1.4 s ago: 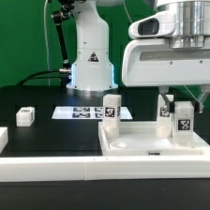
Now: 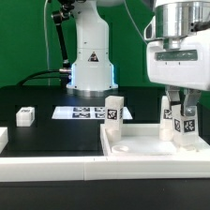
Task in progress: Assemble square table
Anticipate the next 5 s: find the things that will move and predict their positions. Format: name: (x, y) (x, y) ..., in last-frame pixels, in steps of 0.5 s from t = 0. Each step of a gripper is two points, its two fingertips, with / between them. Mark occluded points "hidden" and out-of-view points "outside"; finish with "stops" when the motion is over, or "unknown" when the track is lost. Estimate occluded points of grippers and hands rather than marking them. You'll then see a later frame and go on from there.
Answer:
gripper: (177, 111)/(187, 114) (185, 111)/(189, 114) (180, 111)/(194, 117) (171, 113)/(201, 118) (166, 114)/(204, 118) (164, 115)/(205, 117) (171, 116)/(196, 117) (174, 116)/(192, 117) (177, 116)/(193, 118) (180, 117)/(189, 119) (184, 116)/(187, 119)

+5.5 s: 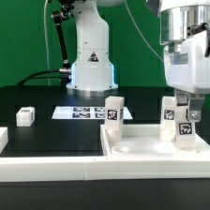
gripper: (183, 114)/(193, 119) (177, 114)/(202, 119) (173, 114)/(208, 118) (170, 115)/outside (167, 115)/(208, 117) (178, 116)/(197, 117) (178, 116)/(196, 117) (181, 116)/(196, 118) (187, 116)/(194, 119) (189, 116)/(192, 119) (184, 114)/(195, 120)

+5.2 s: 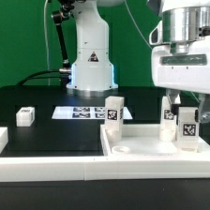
gripper: (180, 114)/(199, 120) (174, 116)/(206, 122) (169, 116)/(208, 121) (169, 116)/(208, 118) (173, 117)/(205, 118) (180, 117)/(198, 118) (182, 117)/(198, 119) (184, 117)/(194, 120) (188, 117)/(192, 120) (187, 116)/(192, 120) (179, 114)/(202, 121)

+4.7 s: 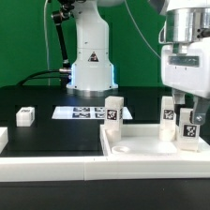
gripper: (183, 115)/(194, 121) (176, 114)/(204, 121) (175, 114)/outside (172, 116)/outside (170, 117)/outside (181, 117)/(199, 119) (181, 117)/(199, 119) (184, 117)/(197, 120) (189, 117)/(196, 120) (190, 118)/(191, 121) (191, 118)/(192, 121)

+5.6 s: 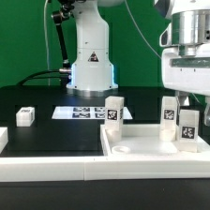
gripper: (187, 116)/(206, 122) (181, 115)/outside (172, 116)/outside (168, 117)/(208, 120) (179, 118)/(198, 119) (176, 118)/(193, 119) (177, 118)/(188, 120) (179, 117)/(182, 120) (181, 116)/(181, 120) (181, 115)/(181, 123) (173, 114)/(189, 123)

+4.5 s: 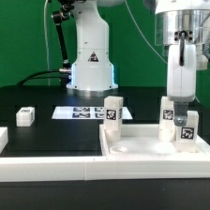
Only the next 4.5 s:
gripper: (181, 115)/(181, 123) (173, 114)/(189, 123) (174, 113)/(207, 119) (172, 115)/outside (168, 116)/(208, 119) (176, 117)/(194, 118) (176, 117)/(194, 119) (180, 117)/(193, 120) (182, 117)/(190, 120) (188, 117)/(190, 120)

